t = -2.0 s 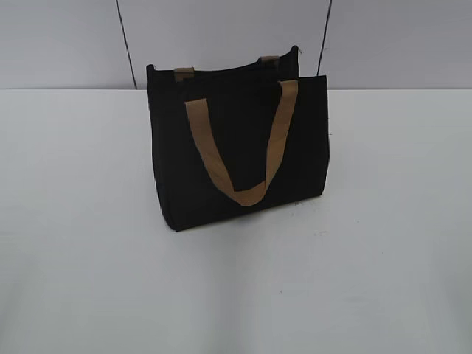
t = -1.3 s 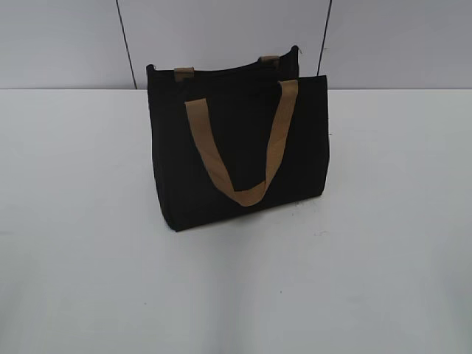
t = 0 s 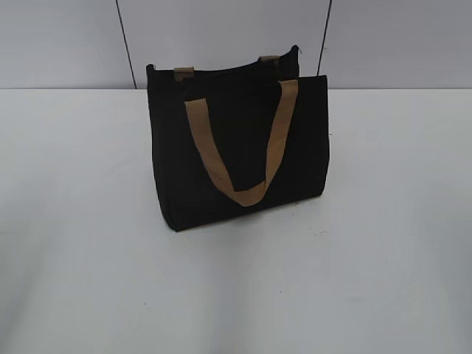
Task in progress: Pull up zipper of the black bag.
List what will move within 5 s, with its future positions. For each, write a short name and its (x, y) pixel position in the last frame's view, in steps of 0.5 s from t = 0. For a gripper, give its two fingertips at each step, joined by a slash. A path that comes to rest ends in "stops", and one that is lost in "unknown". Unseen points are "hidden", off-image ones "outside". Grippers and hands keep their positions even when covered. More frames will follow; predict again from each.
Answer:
metal zipper pull with ring: hidden hidden hidden hidden hidden hidden hidden (146, 111) (146, 101) (145, 91) (147, 90)
robot's left gripper: outside (25, 131)/(46, 149) (99, 143)/(111, 168) (127, 151)/(136, 172) (159, 151)/(167, 170) (164, 160)/(171, 177) (169, 168)/(170, 171) (147, 130)/(149, 133) (116, 111)/(117, 113) (101, 70)/(102, 71) (89, 53)/(90, 55)
robot's right gripper: outside outside outside outside outside outside outside outside (233, 7)/(264, 1) (179, 35)/(209, 29) (158, 49)/(186, 42)

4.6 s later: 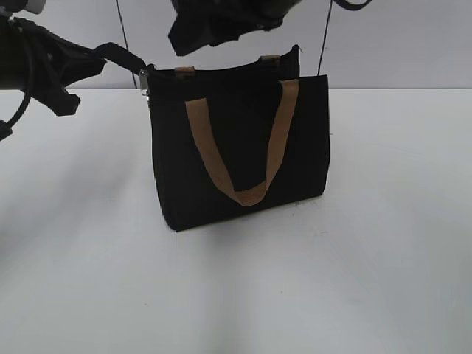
metal zipper pull with ring: (145, 88) (147, 90) (149, 92) (150, 94) hidden (149, 94) (152, 80) (181, 76) (229, 69) (250, 69) (266, 71)
robot's left gripper: (99, 63)/(100, 64) (89, 56)/(90, 57) (93, 62)/(94, 64) (93, 60)/(95, 61) (94, 60)/(95, 61) (94, 60)/(95, 61) (93, 74)/(94, 75) (84, 99)/(85, 100) (81, 109)/(82, 111) (80, 112)/(81, 113) (81, 111)/(89, 121)
robot's right gripper: (177, 46)/(205, 39) (155, 54)/(183, 46) (143, 76)/(168, 64) (146, 95)/(166, 83) (148, 101)/(164, 91) (155, 92)/(155, 92) (161, 70)/(161, 70) (206, 67)/(206, 67) (252, 59)/(252, 59) (313, 51)/(313, 51) (323, 42)/(338, 38)

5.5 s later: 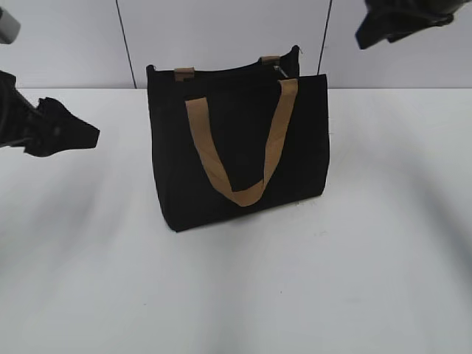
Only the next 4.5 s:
robot's left gripper: (64, 129)/(94, 139) outside/(2, 185) outside outside outside stops
robot's right gripper: (372, 45)/(398, 40) outside outside outside outside outside stops

